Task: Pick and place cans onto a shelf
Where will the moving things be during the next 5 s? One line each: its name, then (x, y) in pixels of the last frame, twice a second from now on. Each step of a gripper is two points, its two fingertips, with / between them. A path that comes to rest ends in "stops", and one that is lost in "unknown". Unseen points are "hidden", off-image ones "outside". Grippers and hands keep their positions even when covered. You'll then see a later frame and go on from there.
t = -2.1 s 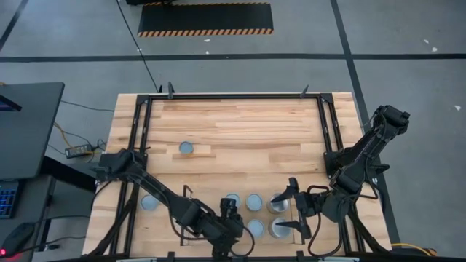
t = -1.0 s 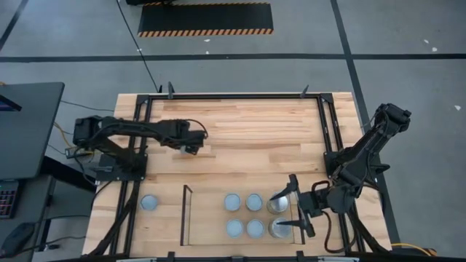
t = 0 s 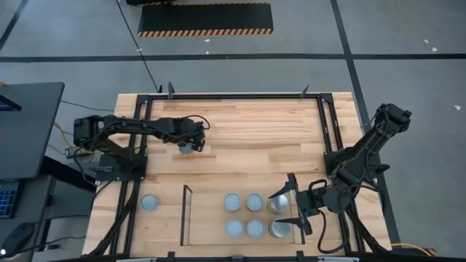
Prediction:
small blue can: (186, 148) (184, 149) (180, 150) (181, 152) (200, 164) (207, 180) (208, 193) (207, 200) stops
robot's left gripper: (180, 138)/(194, 143) (178, 143)/(193, 147) (176, 144)/(189, 151) (177, 149)/(185, 155) (196, 165)/(198, 168) (206, 180)/(206, 183) (205, 192)/(204, 195) (205, 199)/(204, 203) (205, 198)/(205, 204) stops
robot's right gripper: (275, 221)/(269, 198) (275, 221)/(269, 198) (274, 220)/(269, 197) (273, 218)/(268, 195) (273, 218)/(268, 195) (273, 217)/(268, 195) (270, 214)/(266, 192) (267, 209)/(264, 187) (266, 207)/(263, 185) (266, 207)/(263, 185) (263, 201)/(262, 180)

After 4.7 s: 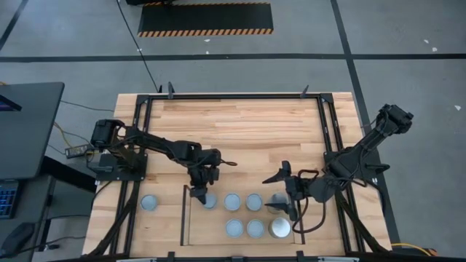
robot's left gripper: (205, 198)/(205, 205) (208, 197)/(207, 206) (206, 202)/(205, 211) (205, 196)/(205, 206) (208, 203)/(208, 208) (211, 210)/(211, 210) (207, 205)/(207, 205) (207, 202)/(207, 202) (216, 200)/(216, 200) (172, 184)/(173, 188) (143, 191)/(151, 204)

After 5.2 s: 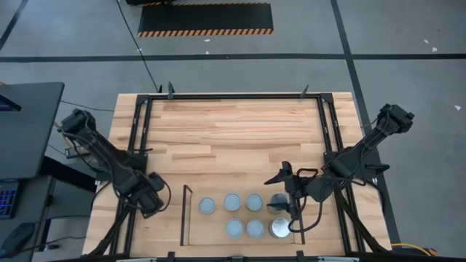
small blue can: (149, 202) (149, 202) (148, 203) (146, 204) (145, 208) (143, 211) (139, 197) (142, 190) (170, 216) (202, 234) (215, 248)
robot's left gripper: (141, 191)/(148, 207) (144, 191)/(147, 208) (144, 196)/(149, 212) (145, 197)/(151, 212) (142, 204)/(145, 210) (140, 211)/(147, 214) (139, 196)/(145, 200) (144, 183)/(148, 189) (172, 215)/(175, 222) (204, 235)/(204, 245) (216, 237)/(215, 247)
robot's right gripper: (267, 205)/(264, 184) (261, 195)/(261, 175) (261, 194)/(260, 174) (261, 194)/(260, 174) (261, 194)/(260, 174) (261, 195)/(260, 174) (264, 201)/(261, 180) (263, 198)/(260, 178) (265, 201)/(262, 181) (273, 212)/(269, 190) (271, 209)/(268, 188)

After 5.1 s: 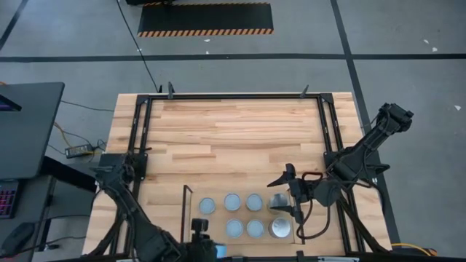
small blue can: (216, 250) (213, 248) (211, 244) (211, 237) (210, 233) hidden hidden hidden (213, 233) stops
robot's left gripper: (217, 245)/(217, 255) (217, 257)/outside (215, 236)/(215, 244) (211, 228)/(211, 236) (211, 226)/(212, 235) (208, 226)/(209, 238) (204, 227)/(205, 243) (212, 228)/(211, 235) (214, 227)/(211, 235) (210, 227)/(207, 241) (216, 230)/(218, 246)
robot's right gripper: (270, 208)/(267, 186) (269, 206)/(266, 185) (273, 210)/(269, 188) (293, 227)/(282, 203) (290, 236)/(280, 211) (296, 241)/(286, 216) (296, 239)/(287, 214) (295, 237)/(287, 212) (293, 233)/(286, 209) stops

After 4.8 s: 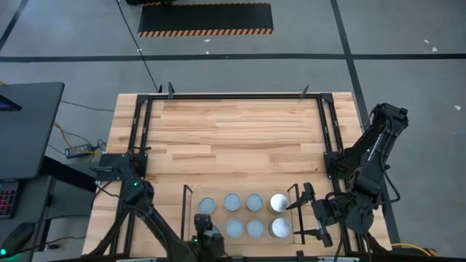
robot's left gripper: (211, 224)/(211, 240) (214, 226)/(217, 240) (214, 226)/(218, 240) (203, 228)/(205, 242) (210, 231)/(214, 241) (211, 235)/(211, 236) (199, 245)/(199, 246) (203, 241)/(203, 241) (202, 241)/(202, 241) (204, 235)/(204, 235) (204, 228)/(203, 228)
robot's right gripper: (293, 233)/(286, 210) (293, 233)/(287, 210) (294, 234)/(287, 210) (295, 235)/(288, 211) (296, 236)/(288, 213) (296, 236)/(288, 213) (296, 236)/(288, 213) (290, 231)/(284, 207) (288, 229)/(282, 206) (285, 226)/(280, 203) (284, 225)/(279, 202)

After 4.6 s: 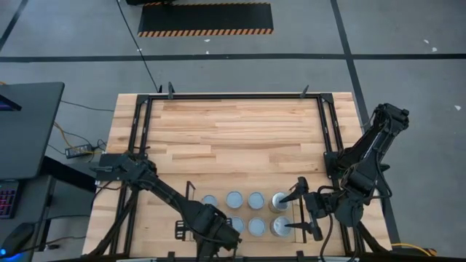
robot's left gripper: (203, 234)/(203, 234) (204, 228)/(203, 228) (207, 228)/(206, 228) (205, 230)/(204, 230) (205, 232)/(202, 232) (206, 230)/(202, 231) (211, 239)/(209, 241) (220, 259)/(220, 260) (205, 248)/(205, 248) (198, 227)/(198, 227) (199, 233)/(200, 233)

